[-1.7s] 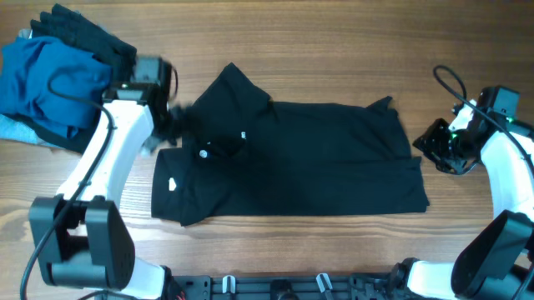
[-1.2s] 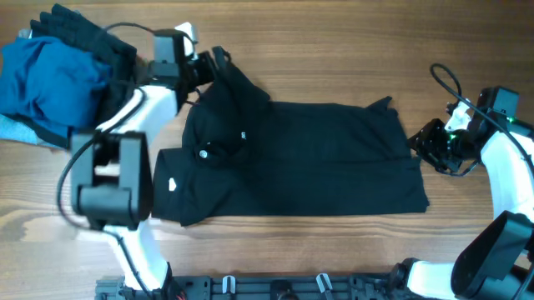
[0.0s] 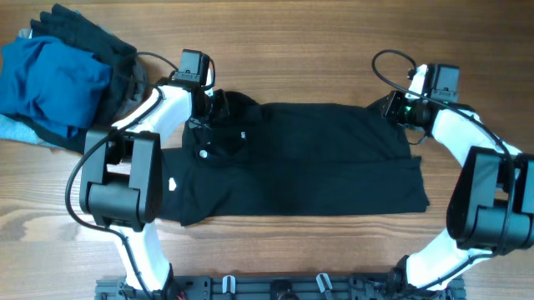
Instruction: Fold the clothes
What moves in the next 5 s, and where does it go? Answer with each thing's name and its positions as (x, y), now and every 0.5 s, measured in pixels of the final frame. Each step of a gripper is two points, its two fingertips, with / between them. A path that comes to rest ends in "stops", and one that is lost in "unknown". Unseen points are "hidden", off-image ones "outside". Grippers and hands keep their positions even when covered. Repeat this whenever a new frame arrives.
black polo shirt: (290, 162) (290, 162) (290, 162) (290, 164) (290, 172) (290, 174) (290, 178) (290, 178) (290, 178) (289, 179) (286, 179)
robot's left gripper: (224, 117)/(224, 117) (224, 118)/(224, 118) (223, 118)/(224, 118) (211, 110)/(211, 110) (199, 156)/(199, 156) (197, 164)/(197, 164) (189, 191)/(206, 185) (194, 168)/(212, 161) (201, 180)/(208, 178) (182, 202)/(183, 202) (174, 194)/(200, 185)
robot's right gripper: (382, 104)/(395, 110) (384, 100)/(393, 104) (381, 99)/(386, 101) (412, 105)/(412, 105) (410, 130)/(411, 130) (416, 155)/(416, 155) (419, 173)/(425, 177) (418, 170)/(432, 179) (416, 170)/(430, 178) (416, 169)/(431, 178) (401, 160)/(423, 170)

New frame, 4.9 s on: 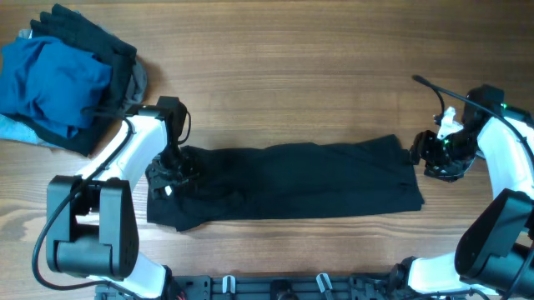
black polo shirt: (285, 181) (288, 172) (291, 162) (295, 156) (303, 153) (311, 151) (300, 151) (285, 152) stops
robot's left gripper: (169, 199)/(196, 191) (178, 188)/(208, 176) (183, 185)/(209, 174) (191, 143)/(214, 131) (176, 150)/(203, 132) (176, 156)/(204, 137) stops
robot's right gripper: (404, 162)/(424, 172) (385, 174)/(409, 180) (395, 164)/(401, 167) (392, 138)/(415, 147) (385, 148)/(408, 148) (400, 146)/(401, 147) (406, 123)/(408, 123) (337, 132)/(339, 132) (298, 142)/(326, 140) (315, 139)/(343, 137) (294, 145)/(308, 143)

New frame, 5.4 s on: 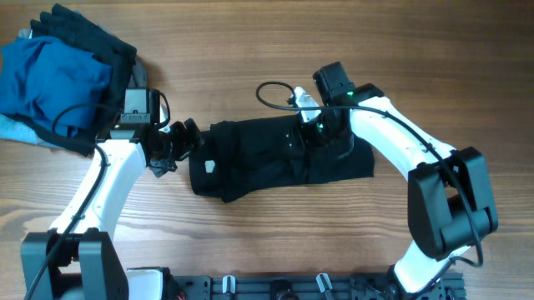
black polo shirt: (282, 152) (282, 152) (282, 152) (285, 152) (227, 151) (239, 145) (249, 147) stops
robot's left gripper: (175, 161)/(205, 141) (175, 165)/(208, 147) (206, 170)/(238, 161) (226, 168)/(227, 168) (166, 155)/(166, 155) (221, 116)/(223, 116) (274, 149)/(278, 149) (203, 107)/(218, 103) (204, 118)/(221, 112) (210, 123)/(228, 117) (209, 125)/(229, 119)
robot's right gripper: (282, 151)/(298, 148) (305, 136)/(326, 134) (306, 137)/(327, 135) (306, 137)/(328, 136) (340, 131)/(363, 134) (362, 131)/(385, 136) (362, 133)/(386, 137) (309, 145)/(330, 144) (273, 172)/(291, 170) (277, 172)/(295, 171) (271, 173)/(283, 171)

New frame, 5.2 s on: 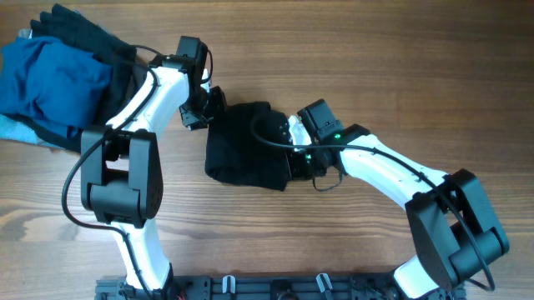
black polo shirt: (250, 145) (262, 150) (275, 154) (285, 157) (285, 158) (292, 156) (308, 149) (317, 148) (313, 142) (184, 60) (104, 42)
robot's left gripper: (209, 125)/(229, 119) (207, 139)/(227, 133) (210, 164)/(233, 158) (219, 131)/(247, 124) (218, 131)/(247, 124) (216, 140)/(247, 131) (241, 133)/(276, 124) (276, 130)/(306, 125) (296, 131)/(297, 131) (181, 49)/(182, 48) (79, 31)/(80, 30)
robot's right gripper: (278, 176)/(278, 176) (306, 184)/(307, 184) (335, 150)/(344, 150) (285, 160)/(294, 159) (294, 192)/(302, 191) (323, 176)/(332, 176) (347, 141)/(362, 142) (352, 132)/(370, 133) stops

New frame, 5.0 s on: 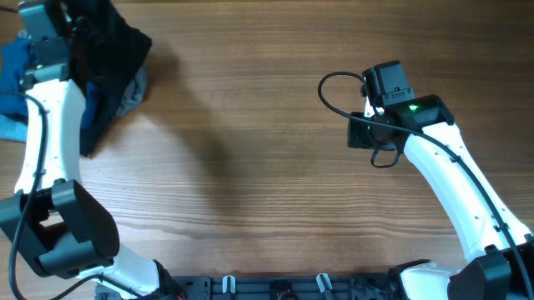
black polo shirt: (104, 42) (73, 57) (42, 72) stops
robot's left gripper: (79, 31)/(80, 30) (1, 70)/(4, 67) outside/(12, 65) outside/(4, 18) (178, 98)/(211, 82) (178, 167)/(219, 162) (169, 167)/(212, 159) (140, 170)/(186, 164) stops
robot's right gripper: (352, 135)/(371, 137) (351, 135)/(372, 136) (348, 131)/(373, 133) (345, 127)/(374, 129) (326, 117)/(359, 121) (348, 150)/(386, 163) (362, 132)/(404, 134) (406, 145)/(453, 157) (406, 144)/(452, 157) (393, 150)/(438, 152) (374, 156)/(420, 150)

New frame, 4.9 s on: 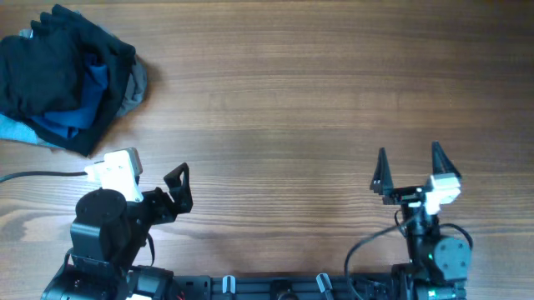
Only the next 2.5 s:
robot's left gripper: (139, 173)/(185, 166) (139, 172)/(185, 166) (139, 172)/(185, 166) (120, 179)/(162, 165) (132, 164)/(170, 155) (132, 164)/(171, 156)
robot's right gripper: (382, 150)/(432, 143) (373, 157)/(419, 150) stops

